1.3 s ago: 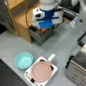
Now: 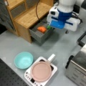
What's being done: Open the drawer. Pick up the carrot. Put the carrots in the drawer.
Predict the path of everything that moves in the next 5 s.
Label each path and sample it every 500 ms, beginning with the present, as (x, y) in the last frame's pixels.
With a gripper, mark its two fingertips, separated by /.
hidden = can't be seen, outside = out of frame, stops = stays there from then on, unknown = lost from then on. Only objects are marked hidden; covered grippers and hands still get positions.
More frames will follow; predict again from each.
gray fabric drawer: (42, 30) (42, 30) (42, 30) (42, 30) (42, 30) (42, 30) (42, 30) (42, 30) (41, 29) (40, 28) (39, 28)
orange toy carrot: (42, 29) (42, 29) (42, 29) (42, 29) (42, 29) (42, 29) (42, 29) (42, 29) (41, 28) (39, 27) (38, 27)
gripper: (55, 29)/(66, 33) (58, 28)/(68, 33) (58, 28)/(68, 33) (56, 30)/(65, 35) (55, 30)/(64, 35) (54, 30)/(63, 35) (53, 30)/(62, 35) (53, 30)/(62, 35) (51, 28)/(59, 34) (50, 28)/(58, 33) (48, 27)/(56, 32)

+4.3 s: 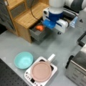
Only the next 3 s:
gray fabric drawer: (40, 29) (39, 28) (38, 27) (37, 26) stops
orange toy carrot: (40, 28) (38, 27) (37, 26) (36, 25) stops
gripper: (50, 28)/(58, 33) (49, 27)/(57, 32) (47, 26)/(55, 31) (45, 26)/(53, 31) (44, 26)/(52, 31) (46, 29)/(55, 34) (48, 32)/(57, 38)

